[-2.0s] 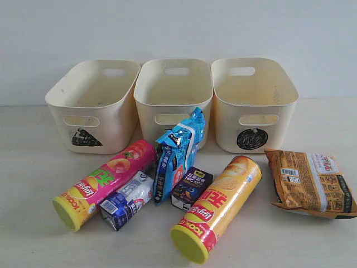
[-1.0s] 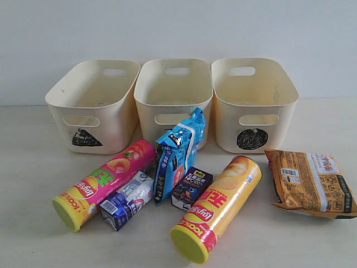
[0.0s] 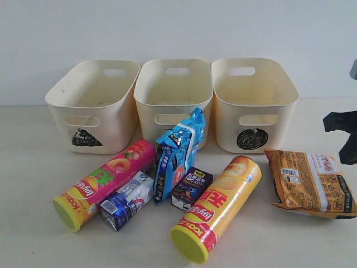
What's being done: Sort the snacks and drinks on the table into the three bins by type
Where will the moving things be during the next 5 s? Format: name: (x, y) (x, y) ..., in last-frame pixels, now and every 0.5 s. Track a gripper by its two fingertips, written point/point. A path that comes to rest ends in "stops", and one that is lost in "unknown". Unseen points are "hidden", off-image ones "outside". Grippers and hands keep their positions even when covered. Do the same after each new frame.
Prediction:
orange snack bag: (311, 183) (311, 183) (311, 183) (307, 183) (296, 183) (286, 183) (292, 174) (303, 149) (293, 129) (277, 117) (264, 107)
robot's right gripper: (343, 159)/(343, 159) (341, 170)/(351, 177) (323, 161)/(352, 183) (309, 165)/(330, 187) (304, 163)/(322, 186) (288, 173)/(306, 192) (295, 184)/(305, 194) (313, 143)/(322, 147) (326, 41)/(337, 48) (286, 51)/(296, 55) (273, 39)/(307, 52)

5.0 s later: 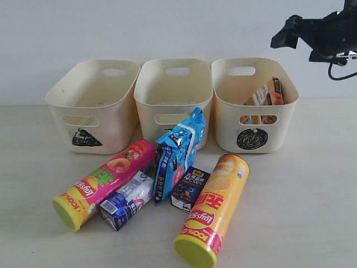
blue snack bag: (177, 155) (177, 155) (177, 155) (177, 155) (177, 155) (177, 155) (177, 155) (178, 152) (178, 130) (179, 107) (203, 81)
robot's right gripper: (273, 39)/(307, 52) (273, 25)/(273, 25) (281, 99)/(281, 99) (290, 157)/(290, 157) (249, 180)/(287, 174) (177, 116)/(227, 129) (164, 134)/(208, 143) (164, 145)/(196, 152) (173, 151)/(189, 154) (172, 113)/(189, 116) (186, 52)/(204, 56)

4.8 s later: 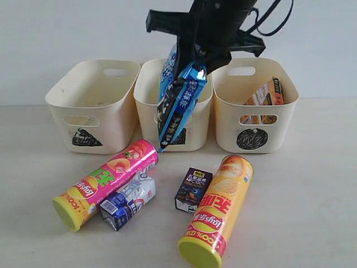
blue snack bag: (179, 94) (240, 62) (284, 44) (264, 75) (259, 84) (253, 93) (249, 100) stops
robot's right gripper: (175, 76)/(192, 79) (225, 29)/(243, 32) (282, 27)/(297, 29) (259, 66)/(271, 68) (247, 58)/(280, 64) (280, 43)/(281, 43) (317, 62)/(318, 62) outside outside outside outside

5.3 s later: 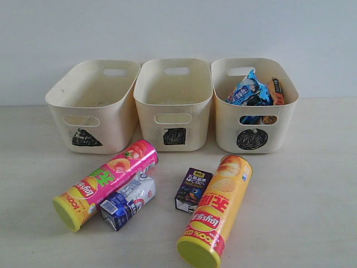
pink chips can: (105, 184) (105, 184) (104, 183) (104, 183) (98, 143) (90, 92) (82, 42) (82, 18) (73, 36) (80, 57) (99, 102)
robot's left gripper: outside (39, 156)/(68, 168) (66, 160)/(90, 179) (75, 181)/(97, 198) (78, 193)/(97, 207) (65, 154)/(87, 168) (60, 70)/(90, 72) (63, 44)/(94, 44) (57, 60)/(86, 58) (65, 78)/(93, 77) (63, 70)/(90, 68)

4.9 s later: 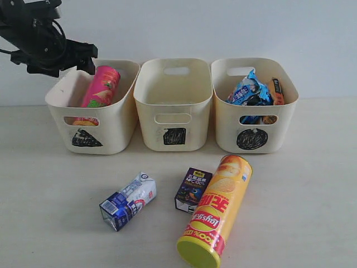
pink chips can: (97, 100) (106, 110) (106, 110) (106, 110) (106, 110) hidden (106, 110) (106, 110) hidden (106, 110) (106, 110)
yellow chips can: (215, 211) (215, 211) (215, 211) (215, 211) (215, 211) (215, 211) (215, 211) (216, 211) (218, 205) (215, 167) (183, 112)
robot's left gripper: (62, 74)/(95, 72) (59, 61)/(61, 60) (54, 65)/(56, 64) (91, 109)/(93, 109) (150, 187)/(152, 188) (202, 189)/(248, 213) (188, 179)/(241, 198) (194, 204)/(241, 223) (198, 223)/(234, 237) (195, 157)/(236, 170) (158, 96)/(198, 110)

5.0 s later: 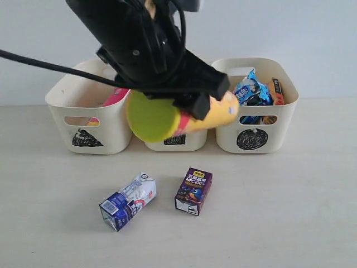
yellow chips can: (183, 112) (74, 25) (77, 40) (80, 56) (80, 70) (82, 88) (85, 104) stops
robot's left gripper: (158, 96)/(198, 110) (50, 17)/(92, 25) (41, 24)/(77, 28) (62, 52)/(92, 56) (65, 71)/(94, 74) (59, 60)/(90, 62) (39, 36)/(41, 36) outside outside outside outside
robot's right gripper: outside outside outside outside outside outside outside outside outside outside (280, 150)/(280, 150)

